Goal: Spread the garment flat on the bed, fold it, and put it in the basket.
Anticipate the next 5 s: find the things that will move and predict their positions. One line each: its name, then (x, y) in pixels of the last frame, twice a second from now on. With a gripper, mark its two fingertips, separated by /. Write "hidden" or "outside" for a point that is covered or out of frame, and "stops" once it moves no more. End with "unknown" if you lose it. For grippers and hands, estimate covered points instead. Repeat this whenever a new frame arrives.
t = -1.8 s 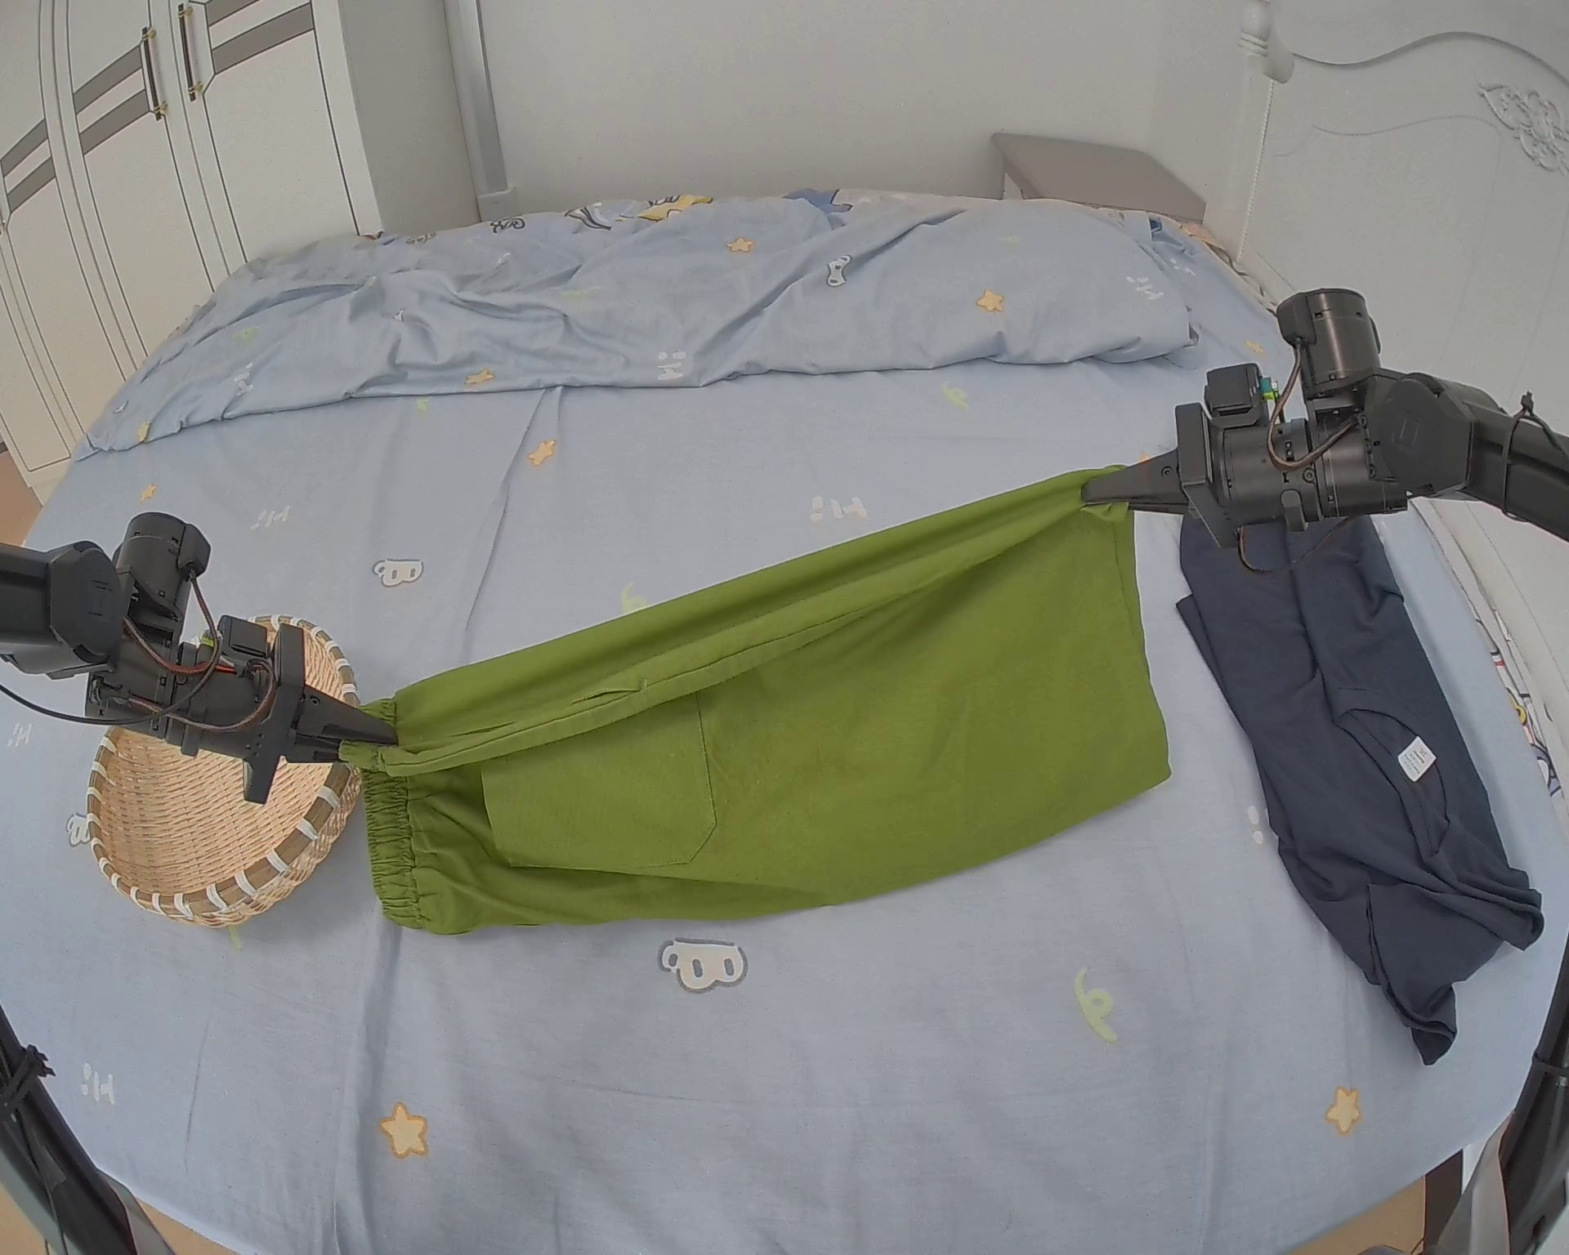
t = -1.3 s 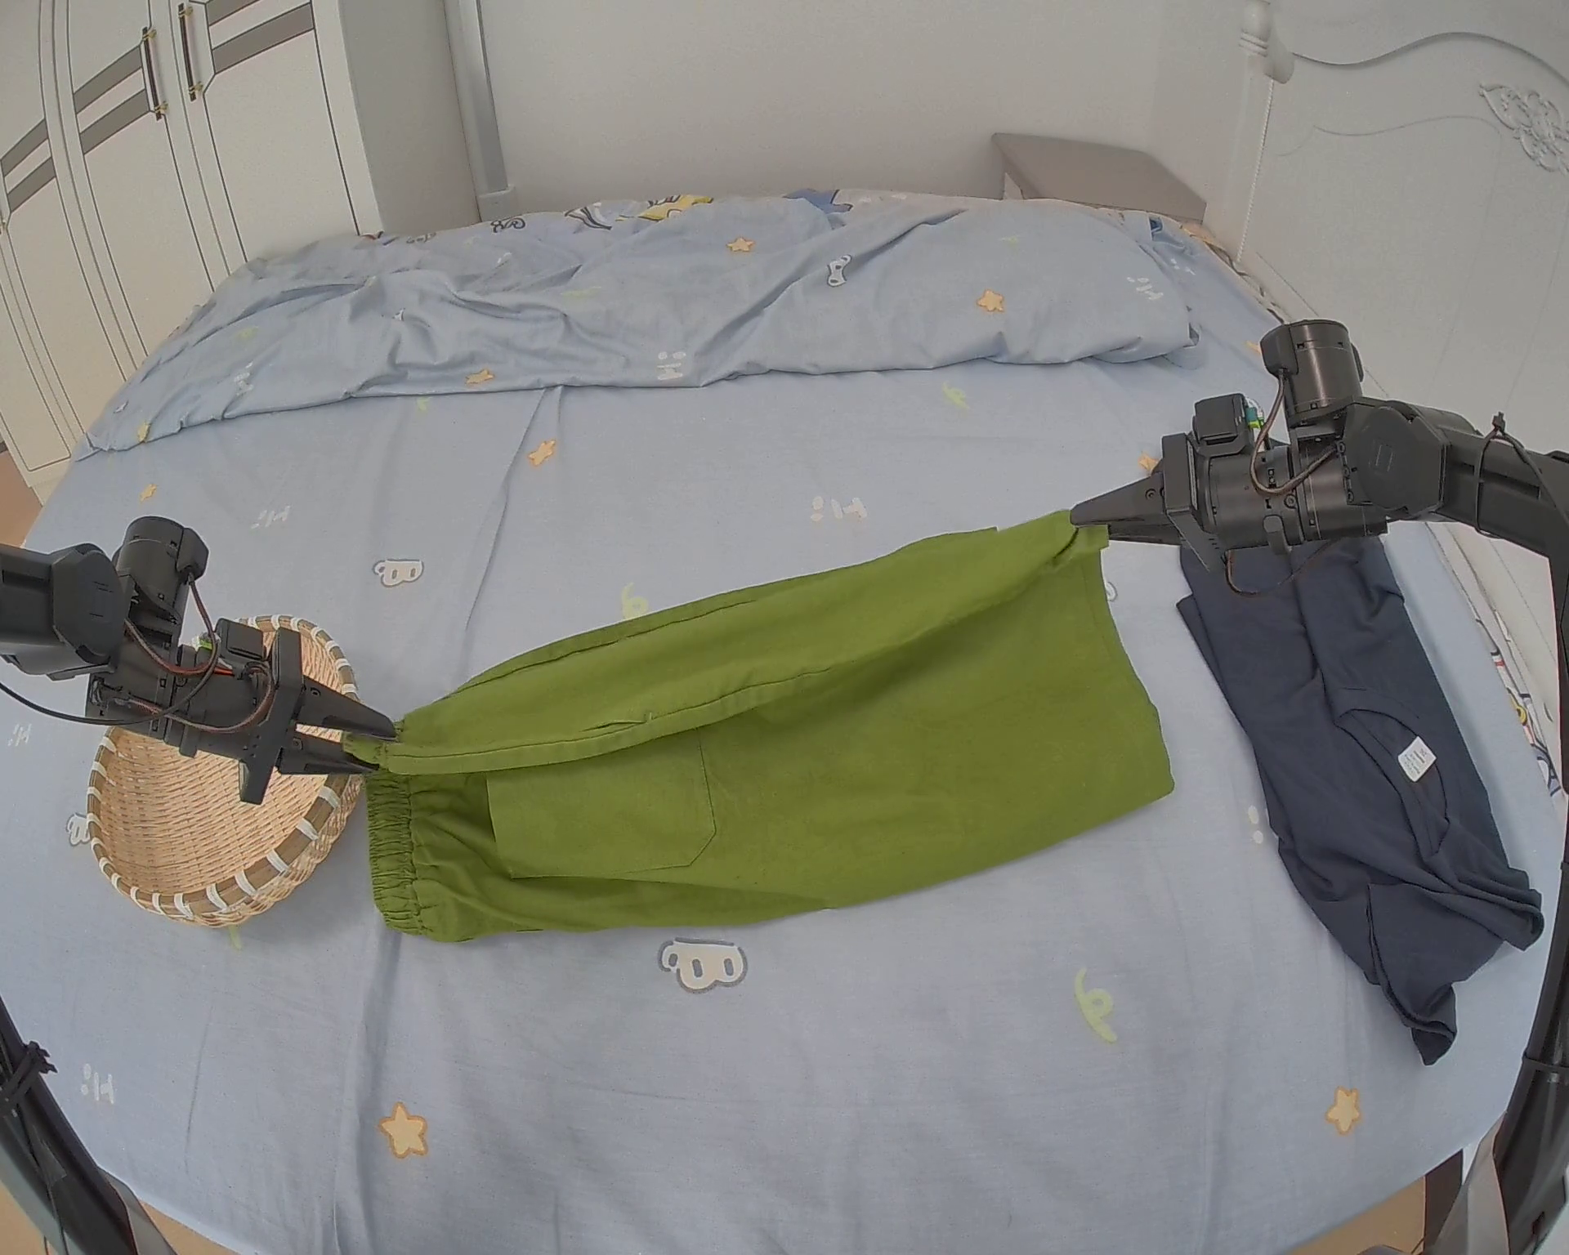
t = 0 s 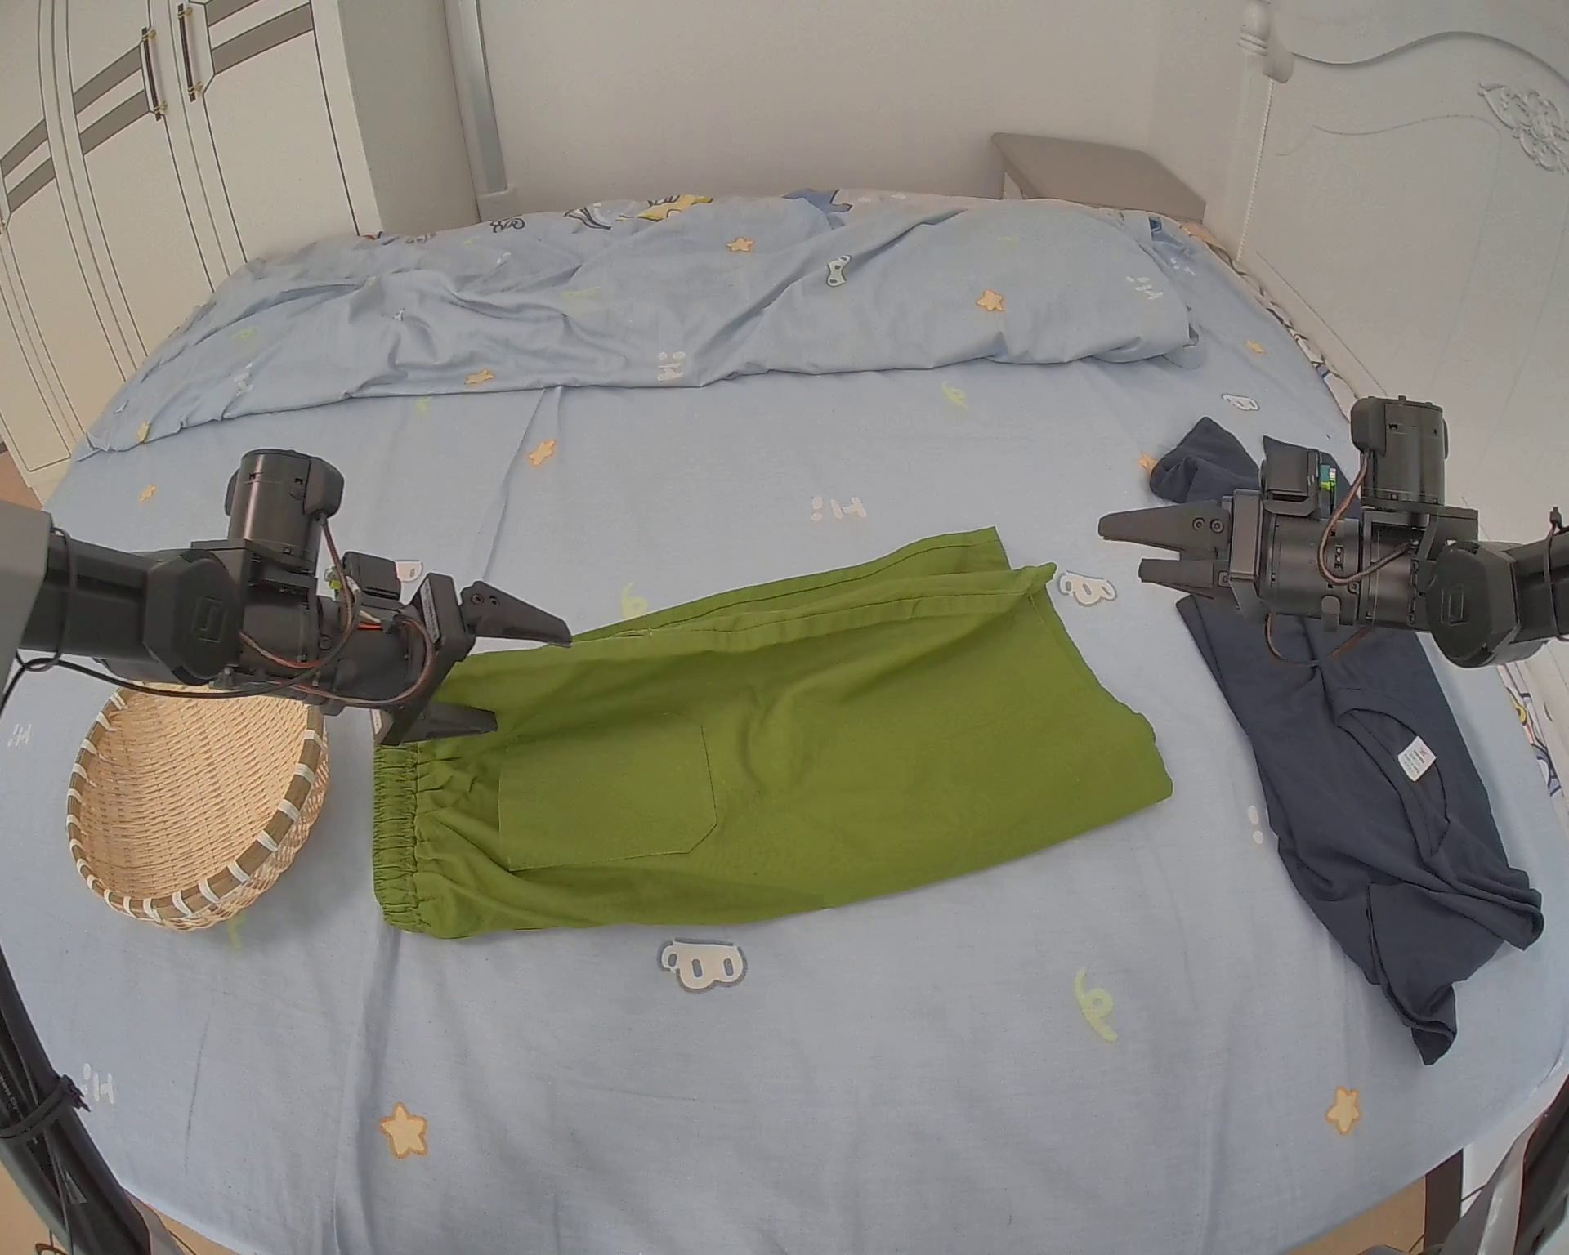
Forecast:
robot's left gripper: (487, 711)/(555, 629) (491, 637)/(539, 545) (480, 670)/(528, 577) (446, 771)/(497, 678) (386, 836)/(425, 757) (390, 854)/(428, 779) (407, 867)/(453, 808) (437, 844)/(482, 790) (448, 813)/(455, 803) (448, 799)/(455, 789) (448, 799)/(454, 789)
robot's right gripper: (1096, 532)/(1134, 573) (1108, 542)/(1143, 586) (1108, 544)/(1143, 587) (1109, 544)/(1144, 587) (1097, 552)/(1132, 594) (1094, 557)/(1129, 597) (1094, 559)/(1129, 599) (1095, 556)/(1130, 597) (1110, 569)/(1148, 616) (1111, 657)/(1157, 692) (1086, 708)/(1133, 739)

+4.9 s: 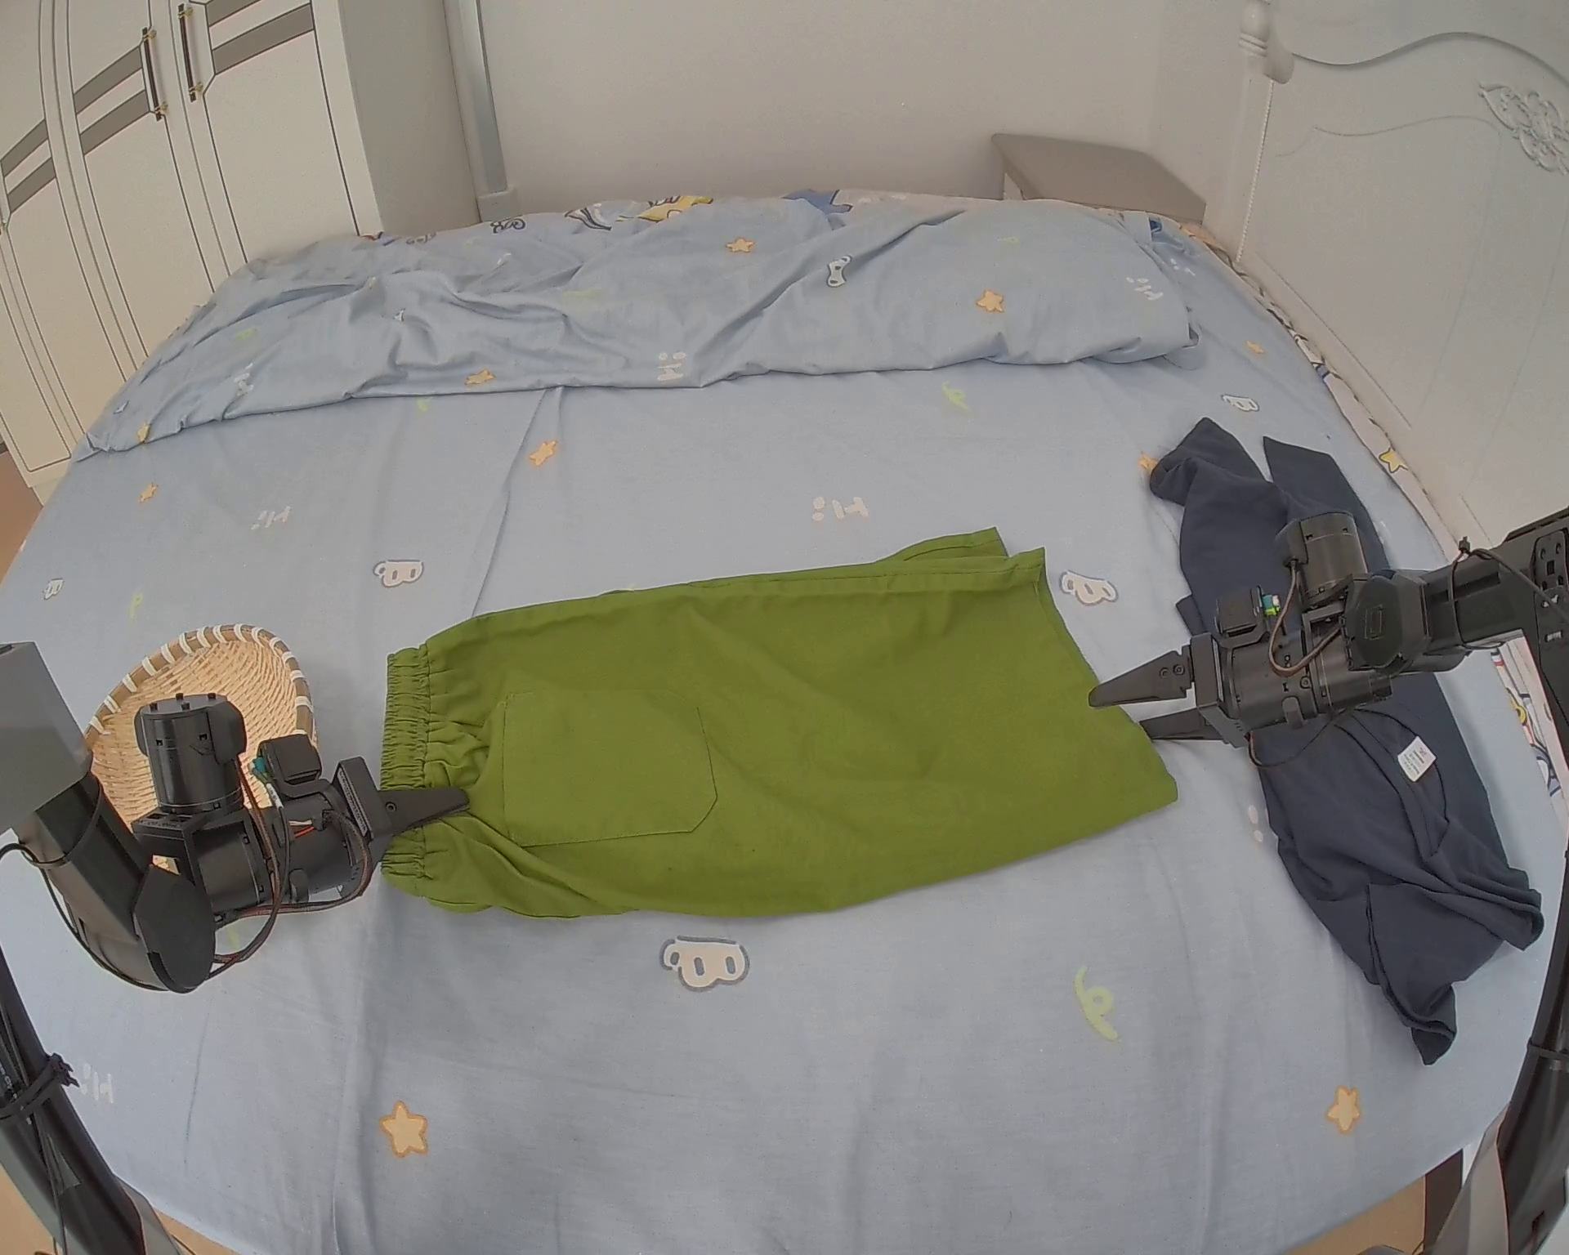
green shorts: (762, 735) (763, 736) (768, 737) (784, 735) (809, 816) (797, 978) (783, 1020) (756, 1036) (696, 1023) (690, 1017) (757, 1026)
robot's left gripper: (448, 799)/(454, 789) (448, 800)/(454, 790) (447, 800)/(454, 790) (449, 819)/(456, 808) (434, 852)/(442, 840) (411, 987)/(419, 979) (386, 1042)/(394, 1035) (365, 1044)/(374, 1037) (291, 966)/(302, 968) (311, 946)/(323, 953) (452, 991)/(470, 1012)
robot's right gripper: (1088, 702)/(1135, 734) (1050, 738)/(1098, 766) (1080, 745)/(1084, 748) (1113, 723)/(1117, 727) (1162, 830)/(1166, 833) (1173, 1084)/(1176, 1084) (1154, 1138)/(1177, 1128) (1174, 1005)/(1211, 1003) (1216, 737)/(1248, 777) stops

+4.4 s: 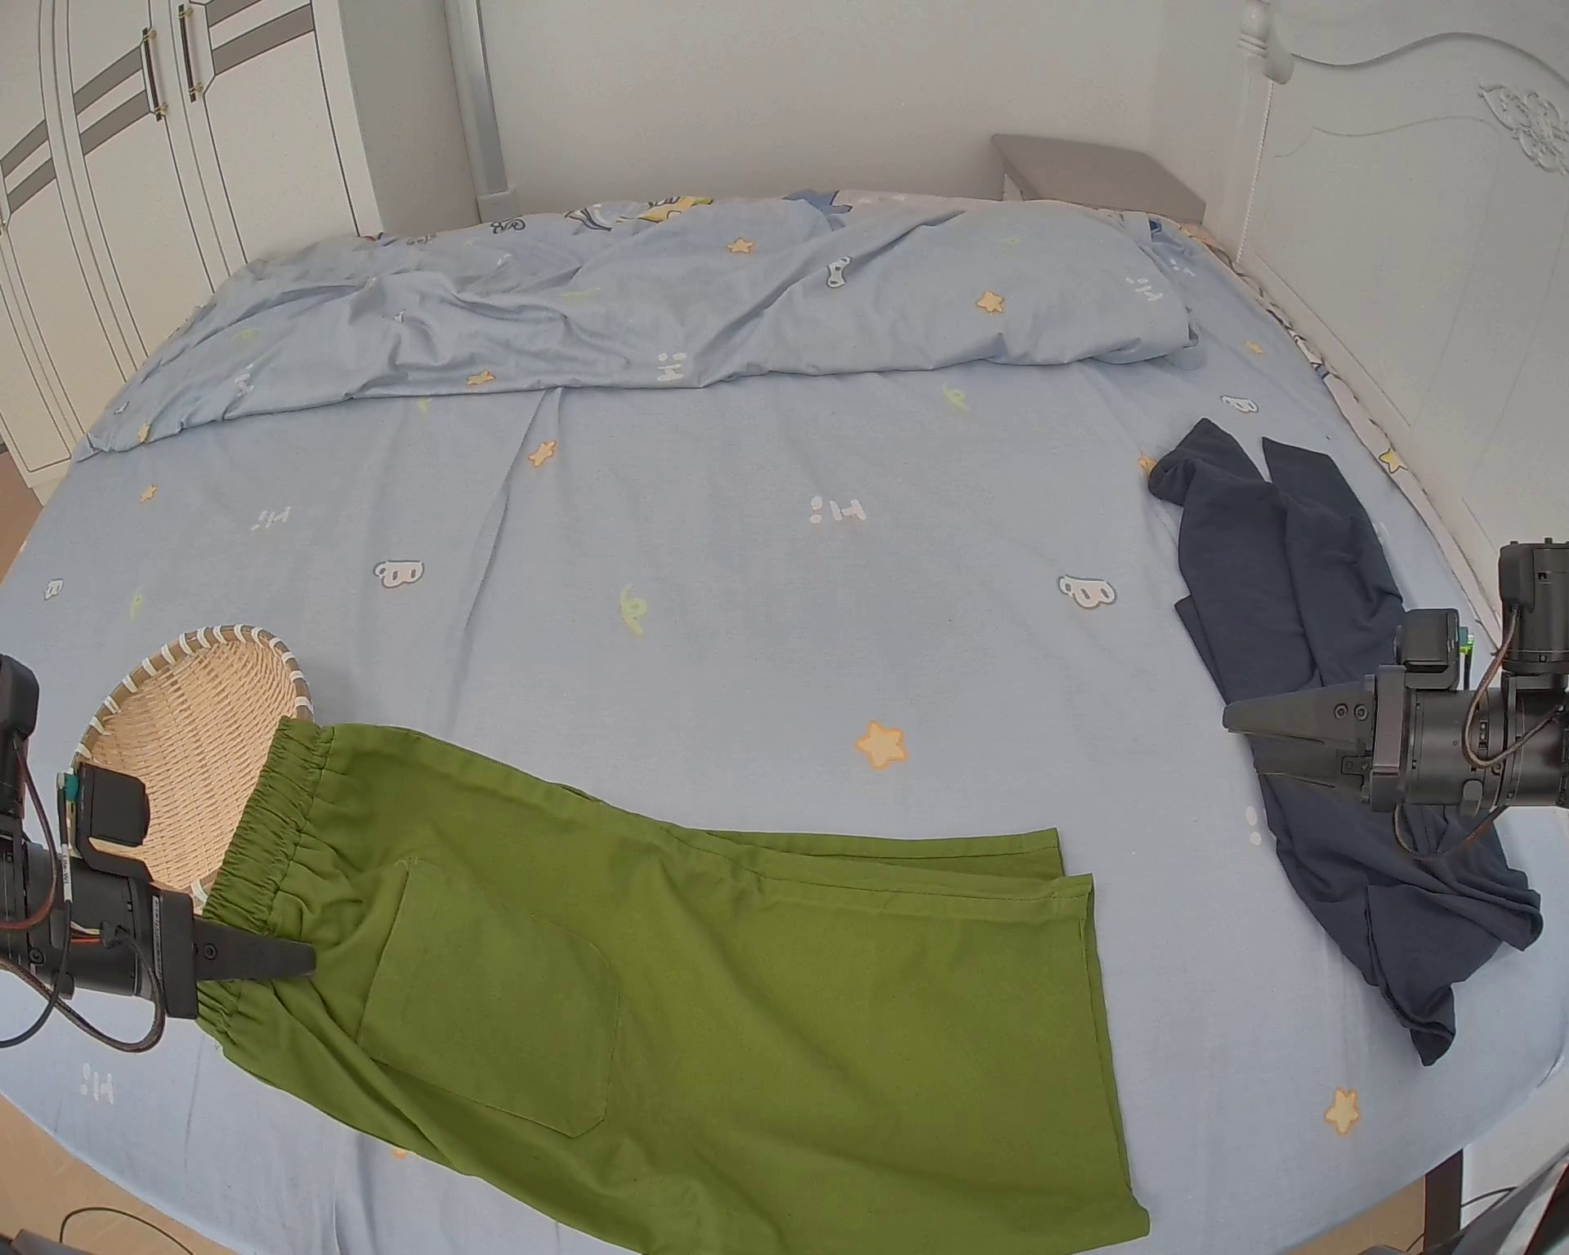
green shorts: (677, 1015) (744, 1024) (811, 1033) (878, 1042) (888, 1049) (890, 1049) (890, 1049) (890, 1049) (894, 1047) (867, 1029) (803, 995)
robot's left gripper: (290, 938)/(302, 943) (418, 983)/(435, 1002) (690, 1020)/(713, 1047) (901, 1057)/(927, 1079) (959, 1026)/(1095, 1131) (972, 997)/(1149, 1050) (605, 963)/(693, 944) (654, 1037)/(741, 1027) (765, 1071)/(856, 1062) (789, 1046)/(798, 1043) (716, 957)/(724, 953)
robot's right gripper: (1220, 722)/(1250, 761) (1217, 727)/(1247, 764) (1202, 745)/(1234, 777) (1192, 758)/(1227, 789) (1190, 761)/(1225, 792) (1192, 758)/(1227, 789) (1196, 757)/(1229, 785) (1195, 762)/(1226, 786) (1183, 778)/(1216, 798) (1174, 785)/(1209, 806) (1169, 791)/(1205, 811)

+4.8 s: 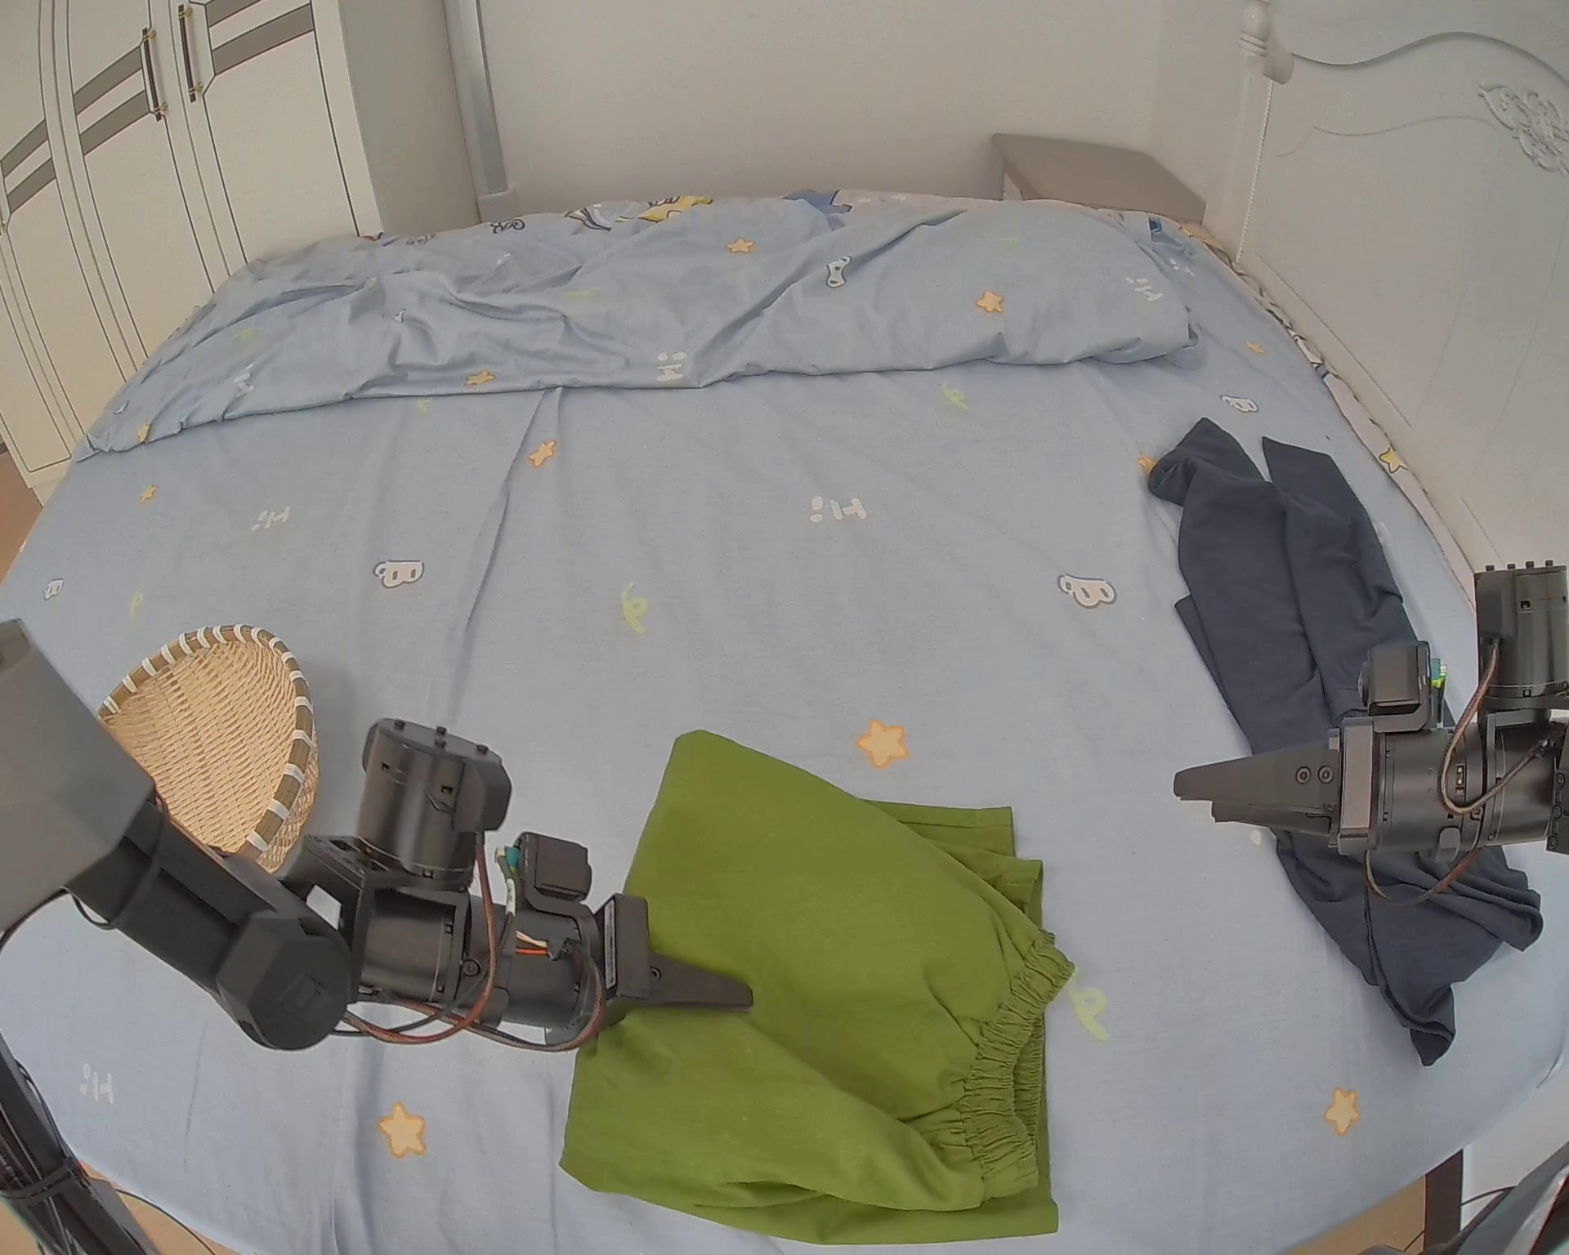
green shorts: (819, 1007) (780, 976) (742, 944) (704, 912) (694, 907) (652, 826) (493, 603) (396, 545) (373, 693) (380, 770) (376, 772)
round wicker basket: (191, 775) (228, 782) (265, 789) (302, 797) (351, 814) (351, 814) (351, 814) (351, 814) (340, 810) (336, 805) (329, 804)
robot's left gripper: (731, 989)/(740, 985) (691, 945)/(699, 941) (648, 876)/(656, 871) (645, 875)/(653, 871) (638, 868)/(647, 864) (618, 716)/(627, 713) (431, 468)/(437, 464) (302, 417)/(307, 411) (255, 630)/(259, 624) (283, 740)/(288, 733) (279, 775)/(285, 769)

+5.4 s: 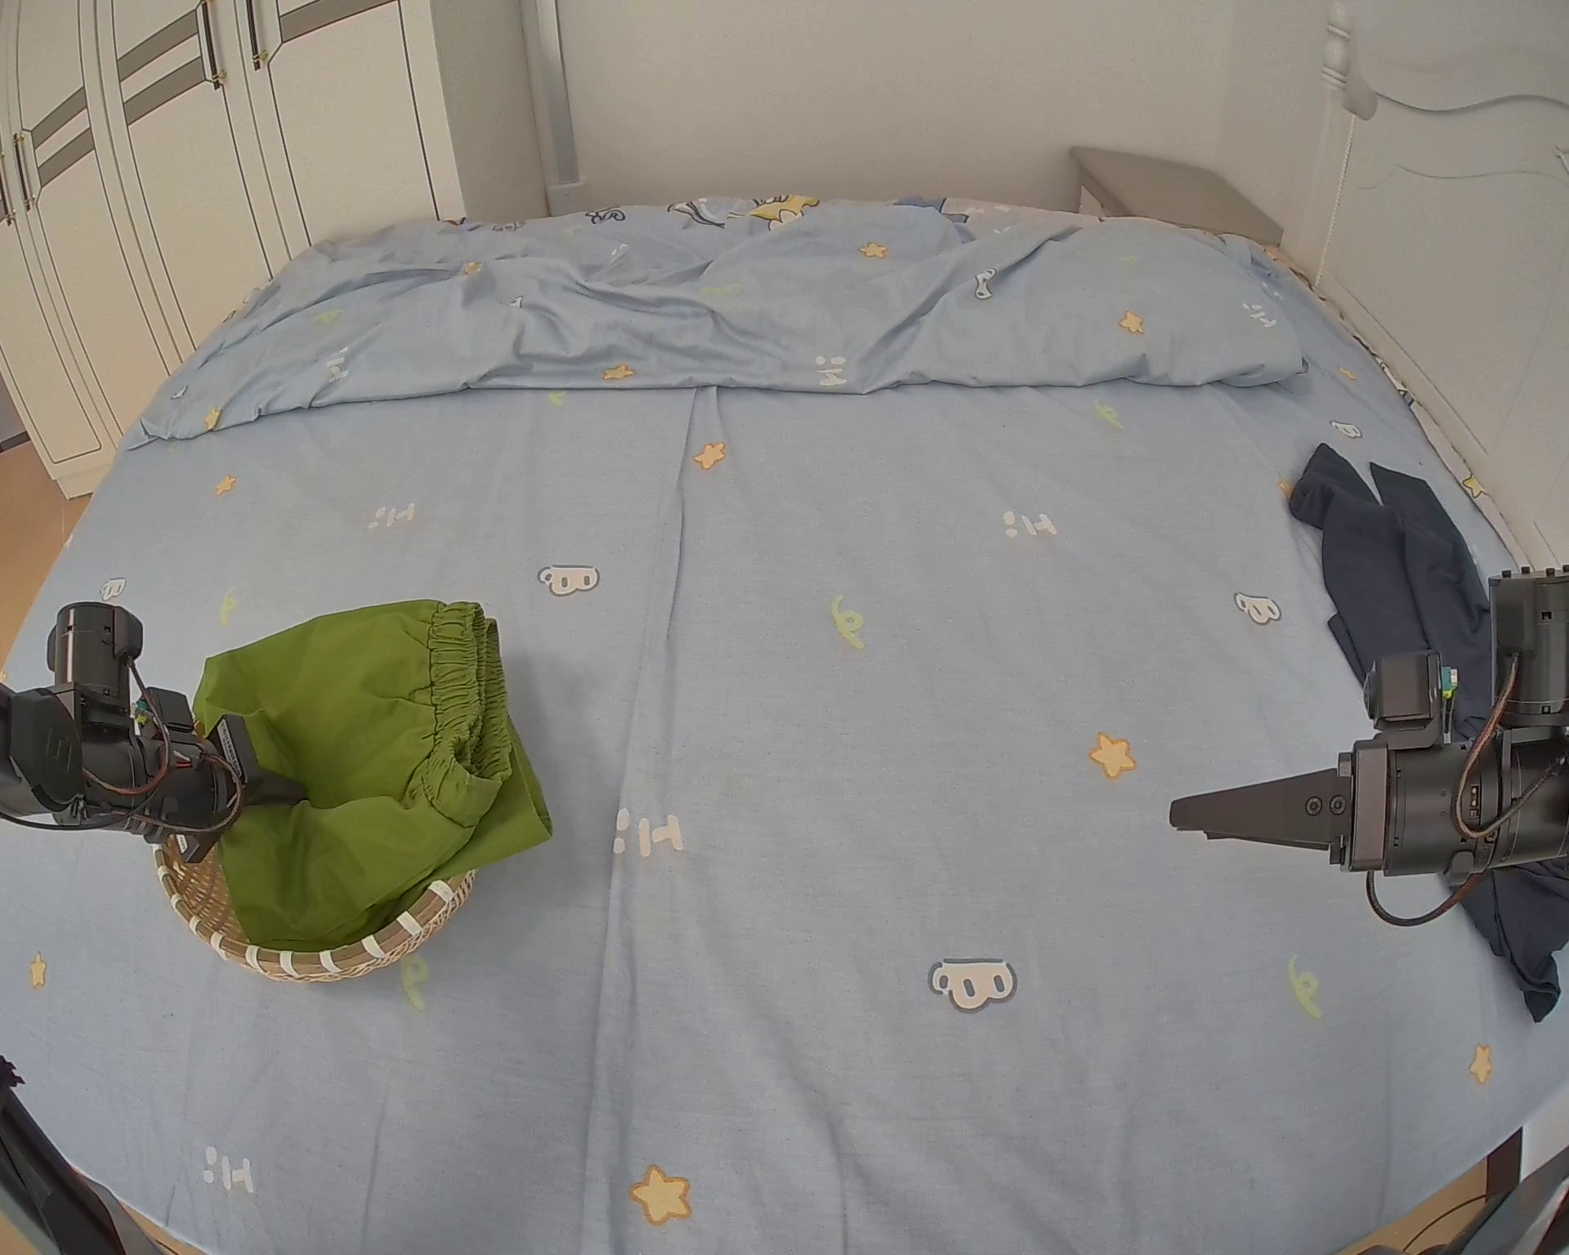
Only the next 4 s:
robot's left gripper: (287, 796)/(296, 786) (210, 776)/(280, 715) (160, 709)/(232, 643) (144, 717)/(238, 658) (18, 952)/(77, 945) (29, 1028)/(103, 1047) (48, 1035)/(165, 1099) (77, 1051)/(193, 1124) (80, 1054)/(196, 1126)
robot's right gripper: (1167, 818)/(1199, 825) (1165, 821)/(1196, 827) (1165, 822)/(1196, 827) (1216, 850)/(1244, 835) (1388, 1132)/(1391, 1018) (1441, 1122)/(1491, 1027) (1489, 1034)/(1567, 981) (1475, 1053)/(1558, 995) (1471, 1057)/(1555, 996)

